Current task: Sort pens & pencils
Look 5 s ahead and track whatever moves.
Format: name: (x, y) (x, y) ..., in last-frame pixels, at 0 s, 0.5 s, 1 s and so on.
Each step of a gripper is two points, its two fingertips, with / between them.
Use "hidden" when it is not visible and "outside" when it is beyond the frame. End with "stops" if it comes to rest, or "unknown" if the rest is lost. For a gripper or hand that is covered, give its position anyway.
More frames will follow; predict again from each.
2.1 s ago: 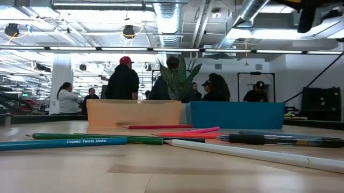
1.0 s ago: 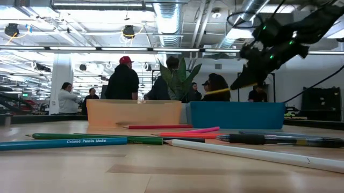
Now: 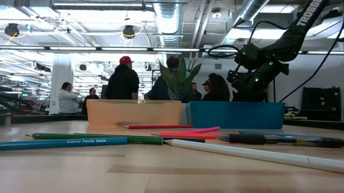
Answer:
blue pen: (281, 135) (281, 135) (281, 135) (281, 135) (281, 135) (281, 135) (281, 135) (284, 135) (288, 135) stops
robot's right gripper: (225, 114)/(226, 114) (224, 56)/(225, 60) (289, 29)/(287, 39) (285, 44)/(283, 56) (199, 48)/(194, 60) (198, 104)/(194, 106) (208, 137)/(203, 134) (207, 148)/(205, 145) (207, 138)/(207, 137) (201, 20)/(200, 23) outside

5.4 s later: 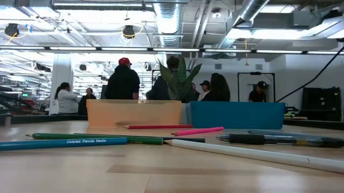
orange pencil: hidden hidden (230, 87) (229, 106) hidden hidden hidden hidden hidden hidden hidden
robot's right gripper: outside outside (218, 63)/(218, 64) (221, 111)/(221, 111) (219, 112)/(220, 113) (216, 40)/(213, 47) (214, 70)/(206, 73) (205, 118)/(196, 116) (208, 123)/(199, 120) (215, 112)/(206, 106) (210, 127)/(202, 122)

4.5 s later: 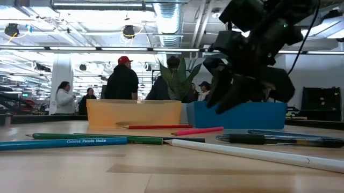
pink pencil: (198, 131) (200, 131) (202, 131) (211, 132) (223, 127) (215, 79) (209, 7) hidden hidden (219, 61) hidden
blue pen: (288, 135) (288, 135) (288, 135) (291, 135) (304, 136) (311, 137) stops
robot's right gripper: (215, 112)/(206, 106) (210, 127)/(202, 122) (213, 136)/(204, 131) (237, 142)/(234, 142) (254, 144)/(253, 144) (223, 81)/(223, 81) outside outside outside (222, 50)/(222, 50) (232, 99)/(232, 99)

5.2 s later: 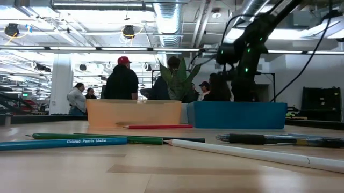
red pencil: (159, 127) (159, 127) (159, 127) (159, 127) (159, 127) (159, 127) (160, 127) (166, 129) (170, 130) stops
robot's right gripper: (234, 113)/(234, 113) (235, 119)/(235, 119) (221, 65)/(222, 67) (181, 47)/(178, 49) (152, 101)/(150, 100) (156, 125)/(154, 122) (157, 131)/(155, 128) (159, 109)/(157, 107) (176, 121)/(172, 119) (179, 131)/(173, 128) (182, 141)/(180, 139)

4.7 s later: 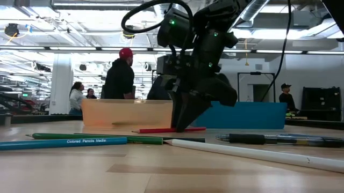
red pencil: (170, 130) (171, 130) (170, 106) (169, 123) (168, 130) (168, 130) (168, 130) (169, 130) (173, 116) (194, 49) hidden
robot's right gripper: (178, 131)/(173, 128) (182, 140)/(181, 140) (173, 97)/(173, 97) (175, 46)/(174, 47) (170, 107)/(168, 110) (193, 96)/(191, 99) (195, 129)/(193, 129) (195, 138)/(194, 138) (195, 134)/(195, 134) (189, 61)/(189, 62) outside

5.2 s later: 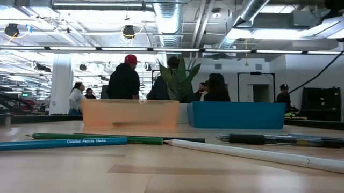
robot's right gripper: outside outside outside (234, 77)/(235, 78) (234, 110)/(234, 110) (233, 112)/(234, 112) (234, 55)/(236, 60) (271, 15)/(270, 26) (302, 47)/(297, 59) (256, 67)/(256, 79) (242, 134)/(245, 133)

